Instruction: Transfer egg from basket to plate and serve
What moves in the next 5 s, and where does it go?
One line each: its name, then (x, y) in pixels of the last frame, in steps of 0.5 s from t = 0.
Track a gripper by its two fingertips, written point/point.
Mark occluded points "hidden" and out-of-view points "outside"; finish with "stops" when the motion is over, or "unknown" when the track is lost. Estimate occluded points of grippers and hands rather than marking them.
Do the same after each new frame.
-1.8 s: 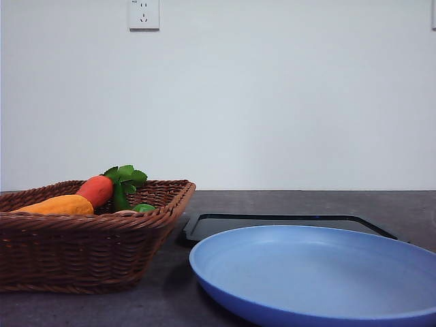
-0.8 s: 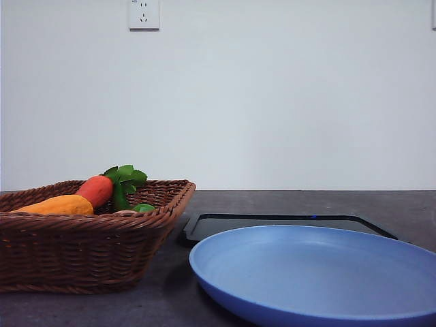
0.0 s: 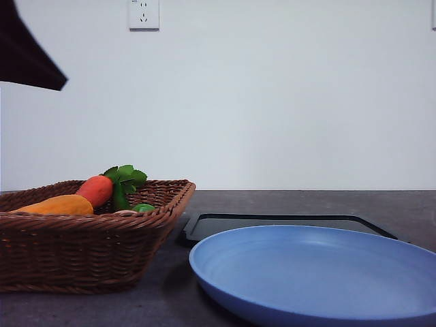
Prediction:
blue plate: (323, 278) (323, 278) (319, 274) (326, 258) (366, 199) (379, 176) (381, 173) (371, 166) (349, 164) (301, 171) (287, 171)
brown egg: (126, 227) (126, 227) (126, 227) (126, 227) (126, 227) (126, 227) hidden hidden (175, 87) (246, 72) (276, 128)
robot's left gripper: (59, 87)/(64, 80) (70, 109)/(86, 84) (70, 109)/(86, 84) (68, 112)/(88, 81) (92, 151)/(119, 126) (112, 228)/(143, 208) (120, 254)/(150, 237) (127, 247)/(146, 237) (170, 106)/(185, 93) (257, 59)/(274, 42) (284, 156)/(308, 146)
robot's right gripper: outside (416, 228)/outside (401, 276)/(414, 284) (400, 254)/(400, 254) outside outside outside outside (431, 155)/(431, 155) (372, 180)/(372, 180) (362, 170)/(362, 170)

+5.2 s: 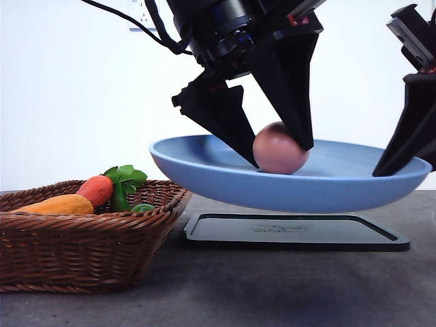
blue plate: (290, 173) (290, 189) (291, 205) (291, 217) stops
brown egg: (281, 148) (270, 171) (259, 194) (251, 210) (250, 210) (247, 211) stops
robot's left gripper: (279, 164)/(318, 147) (246, 116)/(279, 95) outside outside outside outside (48, 25)/(48, 25) outside outside outside outside
robot's right gripper: (367, 176)/(367, 176) (386, 192)/(386, 192) (366, 200)/(366, 200) (341, 223)/(346, 227) (348, 214)/(362, 223) (367, 115)/(367, 115) (375, 47)/(375, 47) (381, 94)/(381, 94) (379, 87)/(379, 87) stops

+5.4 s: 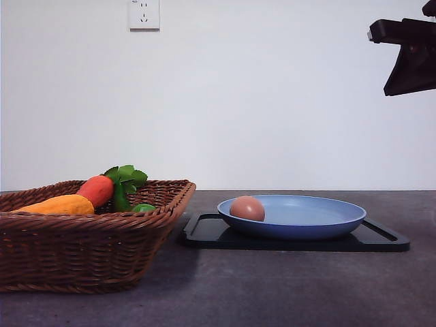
robot's right gripper: (380, 88)/(380, 88) (380, 88)/(380, 88) outside outside outside stops

